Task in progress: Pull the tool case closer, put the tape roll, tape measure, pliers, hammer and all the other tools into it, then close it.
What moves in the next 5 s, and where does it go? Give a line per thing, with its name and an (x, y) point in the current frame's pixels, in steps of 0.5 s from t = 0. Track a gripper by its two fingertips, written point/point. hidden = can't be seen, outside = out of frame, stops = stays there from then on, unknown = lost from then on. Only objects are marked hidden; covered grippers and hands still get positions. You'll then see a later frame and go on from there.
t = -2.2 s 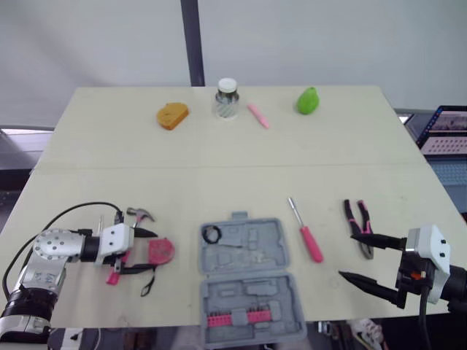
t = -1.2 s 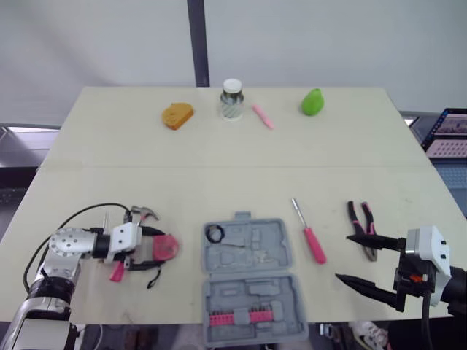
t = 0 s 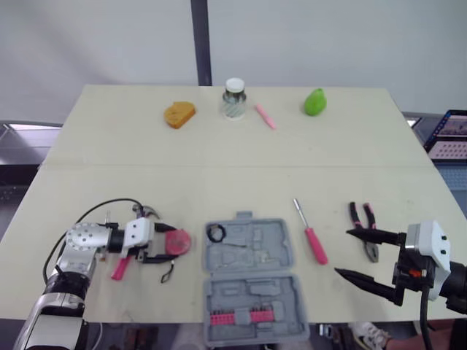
pink tape measure: (177, 242) (191, 220) (217, 209) (234, 206) (248, 205) (253, 203) (258, 206) (270, 215) (314, 241) (338, 264) (323, 270)
left gripper: (177, 229)/(178, 257) (192, 206)/(191, 237) (218, 193)/(217, 228) (235, 190)/(234, 225) (250, 188)/(247, 223) (255, 186)/(254, 222) (247, 186)/(246, 223) (224, 187)/(225, 227) (211, 206)/(212, 250) (210, 216)/(212, 262) (210, 219)/(213, 266)
right gripper: (346, 231)/(334, 268) (327, 214)/(317, 246) (291, 215)/(283, 229) (271, 212)/(265, 216) (256, 205)/(251, 202) (254, 204)/(249, 200) (258, 208)/(254, 203) (270, 216)/(266, 213) (312, 241)/(309, 238) (333, 262)/(332, 260) (319, 268)/(317, 267)

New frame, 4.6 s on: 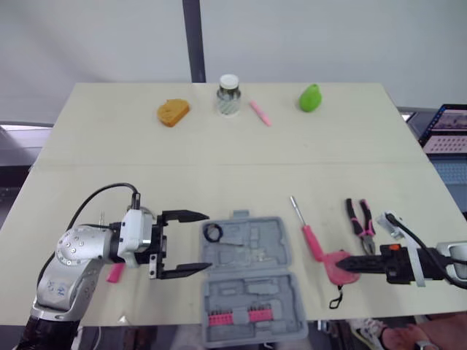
pink tape measure: (341, 268) (318, 271) (311, 275) (314, 278) (316, 278) (317, 279) (315, 279) stops
left gripper: (210, 217)/(213, 264) (209, 219)/(213, 266) (209, 217)/(213, 264) (209, 217)/(213, 264) (209, 217)/(214, 263) (174, 234)/(182, 276) (183, 240)/(188, 286) (186, 241)/(191, 288) stops
right gripper: (336, 266)/(335, 264) (315, 269)/(313, 268) (308, 273)/(306, 271) (308, 274)/(306, 273) (339, 278)/(336, 279) (357, 257)/(346, 281) (344, 265)/(341, 300) (331, 269)/(333, 307) (322, 266)/(326, 303) (316, 261)/(319, 297) (312, 260)/(315, 296)

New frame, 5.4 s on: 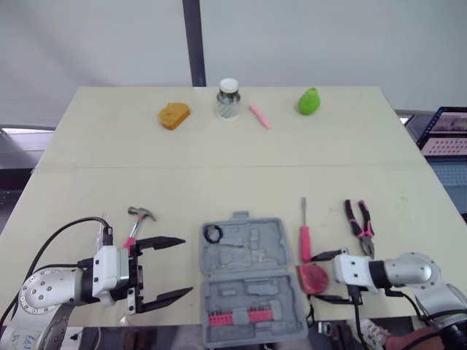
pink tape measure: (313, 279) (318, 282) (323, 285) (326, 253) (301, 232) (277, 231) (270, 230) (266, 231) (264, 231) (263, 229) (262, 227)
left gripper: (186, 241)/(193, 288) (190, 245)/(194, 293) (193, 249)/(196, 299) (193, 244)/(196, 292) (192, 242)/(197, 287) (188, 241)/(194, 284) (185, 240)/(193, 282) stops
right gripper: (309, 260)/(313, 295) (314, 264)/(318, 298) (319, 269)/(323, 301) (321, 238)/(326, 268) (298, 219)/(303, 246) (277, 220)/(281, 244) (271, 219)/(275, 242) (267, 221)/(272, 243) (265, 221)/(270, 244) (263, 215)/(269, 246) (266, 204)/(272, 236)

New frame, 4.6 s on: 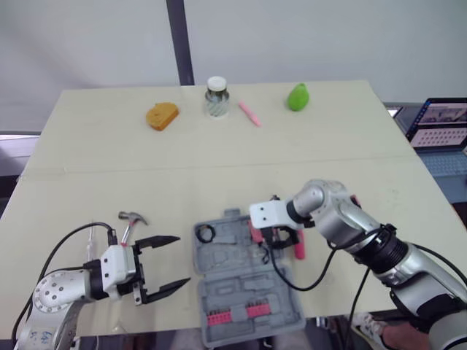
pink and black pliers: (353, 223) (353, 223) (353, 223) (353, 223) (353, 223) (353, 223) (353, 224) (352, 225) (355, 226) (358, 227) (361, 228)
left gripper: (181, 238)/(191, 278) (185, 240)/(195, 280) (185, 238)/(196, 278) (182, 238)/(192, 279) (181, 239)/(191, 280) (181, 239)/(190, 280) (181, 238)/(190, 279) (181, 237)/(190, 278) (179, 238)/(190, 278) (177, 243)/(188, 280) (169, 261)/(182, 298)
right gripper: (263, 213)/(269, 246) (267, 202)/(273, 233) (266, 203)/(264, 224) (266, 213)/(265, 225) (263, 216)/(261, 227) (261, 217)/(259, 229) (260, 219)/(258, 230) (260, 220)/(258, 231) (291, 242)/(288, 254) (331, 269)/(327, 283) (342, 277)/(330, 309)

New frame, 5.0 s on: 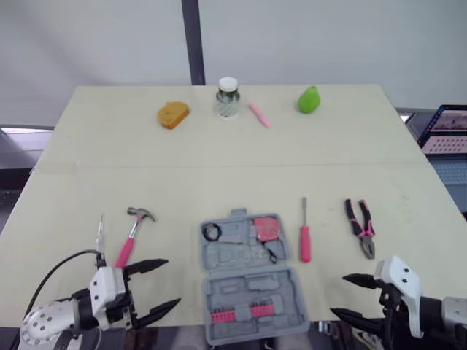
pink and black pliers: (361, 228) (363, 229) (360, 227) (362, 227) (358, 226) (356, 225) (353, 219) (324, 218) (276, 233) (250, 244) (238, 250)
left gripper: (169, 261)/(182, 298) (176, 253)/(187, 292) (204, 232)/(209, 276) (205, 231)/(212, 273) (204, 231)/(211, 273) (205, 230)/(213, 271) (207, 225)/(215, 266) (199, 219)/(208, 260) (183, 228)/(192, 269) (170, 245)/(181, 285) (159, 253)/(173, 291)
right gripper: (342, 277)/(330, 309) (357, 261)/(339, 285) (390, 249)/(360, 256) (377, 240)/(358, 245) (368, 238)/(350, 242) (366, 236)/(352, 240) (364, 232)/(355, 237) (341, 227)/(335, 236) (297, 231)/(295, 244) (270, 236)/(270, 249) (256, 243)/(257, 252)

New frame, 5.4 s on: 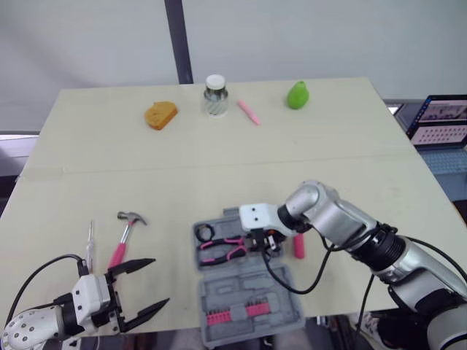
left gripper: (156, 260)/(170, 298) (157, 259)/(171, 297) (158, 258)/(171, 295) (162, 254)/(175, 292) (168, 250)/(181, 288) (174, 245)/(186, 283) (176, 244)/(188, 282) (175, 245)/(188, 283) (175, 243)/(188, 280) (170, 240)/(186, 272) (169, 242)/(185, 272)
right gripper: (248, 241)/(250, 251) (244, 243)/(245, 252) (243, 236)/(247, 256) (240, 223)/(244, 254) (236, 235)/(238, 256) (231, 247)/(232, 258) (229, 254)/(229, 260) (228, 256)/(228, 262) (231, 251)/(231, 256) (279, 242)/(278, 245) (308, 257)/(306, 260)

